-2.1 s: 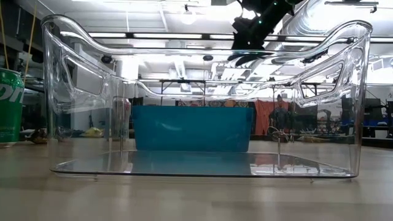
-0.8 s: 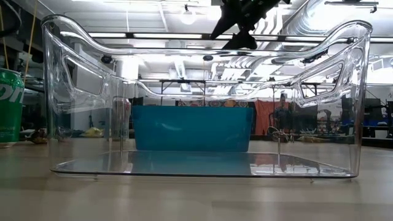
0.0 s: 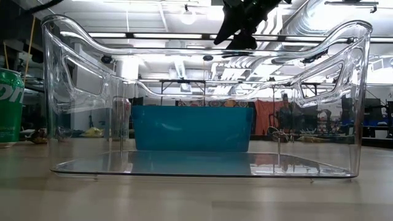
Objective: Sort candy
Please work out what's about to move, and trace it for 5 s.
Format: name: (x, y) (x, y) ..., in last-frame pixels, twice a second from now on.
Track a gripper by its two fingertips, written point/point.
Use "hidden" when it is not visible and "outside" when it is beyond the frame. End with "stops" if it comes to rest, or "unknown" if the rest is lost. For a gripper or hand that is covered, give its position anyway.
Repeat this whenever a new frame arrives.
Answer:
yellow candy packet: hidden hidden hidden hidden (6, 21) (65, 34) (163, 54) (184, 83) (185, 92) hidden hidden
robot's left gripper: outside (114, 6)/(114, 6) (40, 38)/(36, 29) (7, 106)/outside outside (101, 26)/(101, 25) (178, 44)/(178, 44) (186, 85)/(188, 84) (184, 87)/(192, 80) (182, 84)/(189, 83) (177, 34)/(183, 27)
robot's right gripper: (215, 45)/(223, 56) (221, 24)/(228, 37) (227, 21)/(234, 35) (229, 23)/(235, 37) (230, 27)/(238, 39) (231, 28)/(237, 38) (229, 26)/(234, 35) (231, 32)/(242, 41) (238, 41)/(248, 47) (244, 46)/(252, 53) (320, 40)/(325, 63)

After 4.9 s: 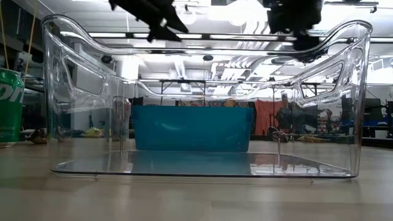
brown wrapped candy bar: hidden hidden hidden hidden (308, 38) (280, 31) (247, 96) (233, 143) stops
robot's left gripper: (181, 40)/(187, 33) (171, 30)/(177, 23) (170, 32)/(177, 25) (170, 32)/(177, 25) (172, 27)/(178, 19) (179, 17)/(181, 5) (185, 9)/outside outside outside outside outside
robot's right gripper: (294, 39)/(299, 60) (383, 35)/(389, 65) outside outside outside (251, 29)/(252, 34) (258, 39)/(257, 60) (296, 30)/(274, 61) (260, 18)/(263, 34) (254, 26)/(262, 40) (256, 23)/(264, 41)

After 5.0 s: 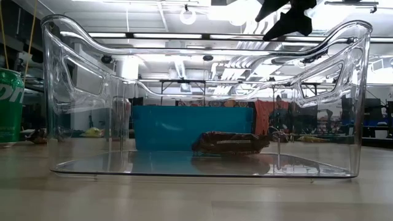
brown wrapped candy bar: hidden hidden hidden hidden hidden (194, 47) (196, 144) stops
brown wrapped candy bar: (41, 136) (41, 136) (41, 136) (41, 136) (41, 136) (41, 136) (41, 136) (41, 136) (37, 123) (35, 132) (33, 136)
robot's left gripper: outside outside outside outside outside (205, 22)/outside (143, 28)/(149, 12) (73, 107)/(84, 108) (59, 131)/(73, 133) (57, 134)/(66, 137) (82, 113)/(84, 112)
robot's right gripper: (256, 23)/(264, 41) (269, 36)/(271, 48) (273, 40)/(275, 50) (271, 40)/(274, 51) (265, 34)/(270, 47) stops

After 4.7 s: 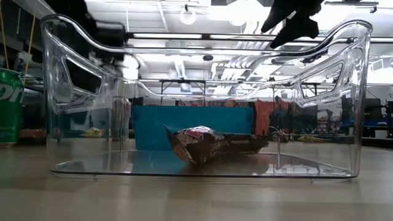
brown wrapped candy bar: (196, 144) (196, 144) (196, 144) (196, 144) (196, 144) (200, 144) (208, 145) (214, 145) stops
brown wrapped candy bar: (34, 136) (32, 136) (31, 136) (28, 135) (103, 45) (149, 43) (150, 100) (150, 146) stops
brown wrapped candy bar: (282, 137) (282, 137) (282, 137) (282, 137) (282, 137) (282, 137) (282, 137) (282, 137) (282, 137) (282, 137) (273, 117)
robot's left gripper: (78, 124)/(81, 124) (74, 113)/(73, 113) (51, 126)/(43, 130) (44, 140)/(40, 143) (150, 41)/(150, 41) outside outside (133, 28)/(134, 10) (141, 31)/(144, 15) (140, 42)/(146, 29) (140, 34)/(144, 19)
robot's right gripper: (263, 34)/(271, 48) (263, 34)/(271, 49) (262, 34)/(272, 49) (262, 34)/(272, 49) (262, 35)/(271, 49) (262, 35)/(271, 49) (263, 31)/(273, 48) (261, 83)/(279, 89) (277, 122)/(294, 121) (279, 142)/(293, 140) (281, 122)/(282, 122)

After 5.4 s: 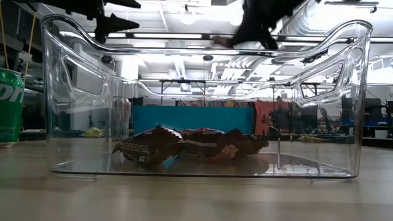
brown wrapped candy bar: (233, 39) hidden hidden (221, 80) (244, 114) (258, 134) stops
brown wrapped candy bar: hidden hidden hidden hidden hidden hidden hidden hidden hidden (337, 11) (278, 40)
robot's left gripper: (139, 26)/(141, 9) (139, 29)/(141, 12) (147, 25)/(150, 6) (161, 27)/(163, 7) (159, 23)/(163, 5) (156, 15)/outside (157, 17)/outside (157, 18)/outside (157, 18)/outside (157, 19)/outside (157, 16)/outside
robot's right gripper: (230, 50)/(230, 50) (223, 0)/(222, 1) outside/(243, 6) (242, 10)/(233, 31) outside/(242, 18) outside outside outside outside outside (257, 6)/(257, 7)

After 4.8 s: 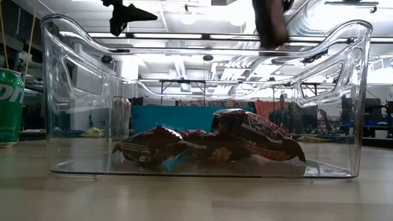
brown wrapped candy bar: (271, 18) (288, 72) (306, 126) (313, 148) stops
robot's left gripper: (157, 18)/outside (159, 10)/outside outside outside outside outside outside outside outside outside outside
robot's right gripper: outside (258, 17)/(253, 37) (248, 9)/(246, 27) (252, 23)/(252, 36) (249, 31)/(250, 41) (249, 31)/(250, 41) (250, 32)/(251, 42) (250, 32)/(251, 42) (249, 33)/(251, 43) (265, 26)/(263, 38) (272, 3)/(272, 19)

